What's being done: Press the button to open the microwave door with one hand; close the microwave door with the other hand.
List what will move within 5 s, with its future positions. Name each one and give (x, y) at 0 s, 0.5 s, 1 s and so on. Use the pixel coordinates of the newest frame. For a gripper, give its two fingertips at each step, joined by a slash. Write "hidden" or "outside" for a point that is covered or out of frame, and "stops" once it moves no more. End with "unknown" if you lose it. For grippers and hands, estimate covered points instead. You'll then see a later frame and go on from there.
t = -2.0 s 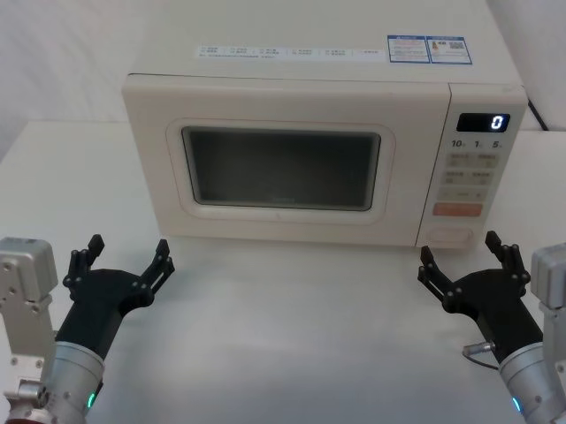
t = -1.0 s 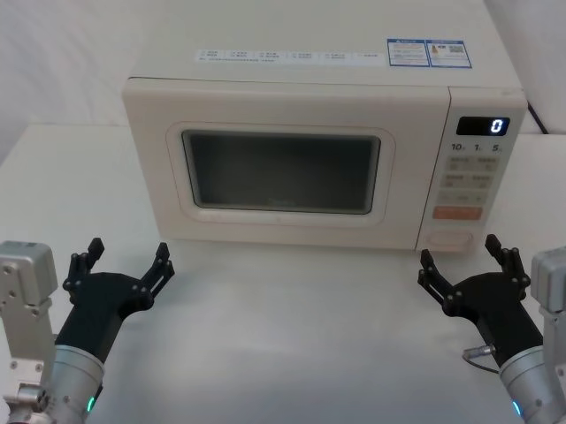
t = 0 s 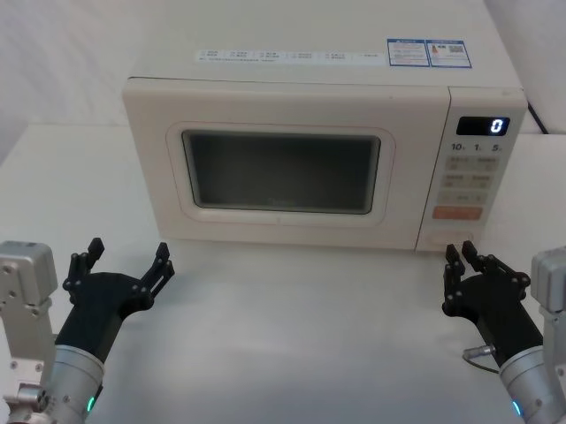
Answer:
cream microwave door: (287, 162) (287, 162) (287, 162) (287, 162) (287, 162) (287, 162) (287, 162) (287, 162) (287, 162) (286, 169) (261, 202)
robot's right gripper: (454, 241)/(467, 238) (461, 241)/(463, 241) (456, 243)/(458, 243) (453, 248)/(455, 248) (447, 241)/(448, 240) (447, 235)/(449, 234) (449, 232)/(451, 232) (452, 231)/(453, 230) (450, 229)/(451, 228) (446, 224)/(448, 224) (445, 221)/(447, 221)

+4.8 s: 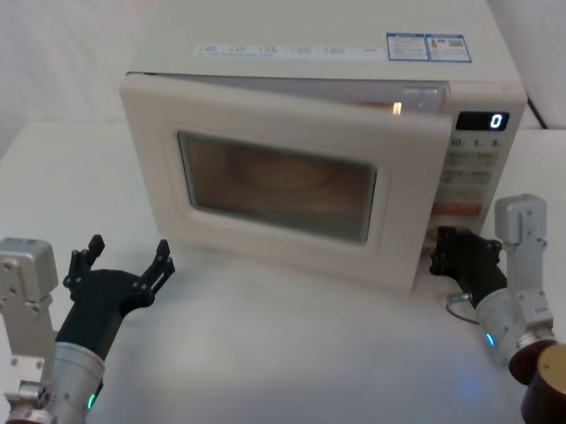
cream microwave door: (285, 179) (226, 237) (195, 261) (182, 264) stops
robot's right gripper: (445, 221)/(446, 221) (448, 223)/(449, 222) (459, 234)/(461, 234) (464, 242)/(466, 242) (438, 252)/(451, 246) (424, 253)/(462, 237) (418, 262)/(469, 239) stops

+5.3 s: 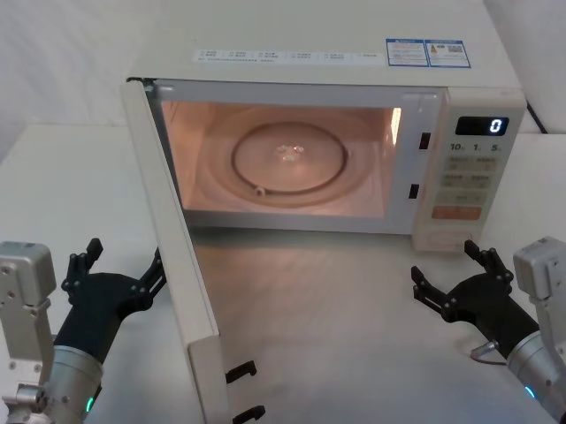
cream microwave door: (180, 265) (180, 265) (180, 265) (180, 265) (180, 265) (180, 265) (180, 265) (180, 265) (180, 265) (195, 258) (261, 226)
robot's left gripper: (100, 241)/(160, 244) (100, 241)/(160, 244) (102, 240)/(158, 243) (116, 241)/(145, 242) (127, 245)/(130, 245) (127, 245)/(129, 245) (127, 244)/(128, 244) (107, 233)/(109, 233) (90, 217)/(92, 217) (169, 212)/(170, 213) (218, 199)/(220, 200)

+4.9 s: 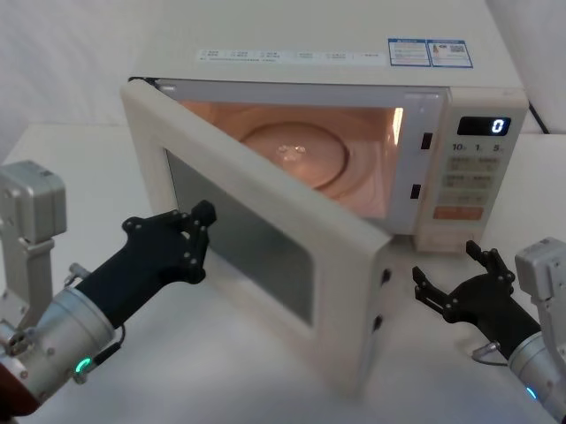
cream microwave door: (256, 232) (280, 201) (283, 196) (285, 192) (289, 182) (288, 173) (288, 166) stops
robot's left gripper: (212, 202)/(213, 203) (244, 178)/(246, 179) (263, 158)/(265, 158) (275, 145)/(277, 146) (287, 133)/(289, 134) (283, 115)/(285, 115) (281, 113)/(283, 113) (277, 112)/(278, 112) (270, 113)/(272, 113) (256, 123)/(257, 124) (227, 148)/(237, 150)

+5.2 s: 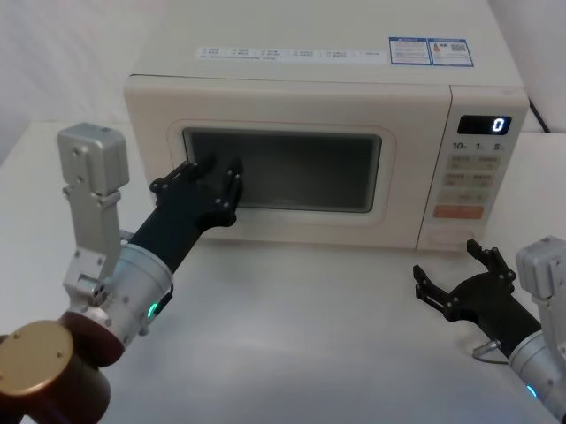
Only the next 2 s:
robot's left gripper: (211, 155)/(232, 159) (166, 188)/(215, 197) (143, 224)/(200, 233) (141, 236)/(198, 245) (142, 235)/(199, 243)

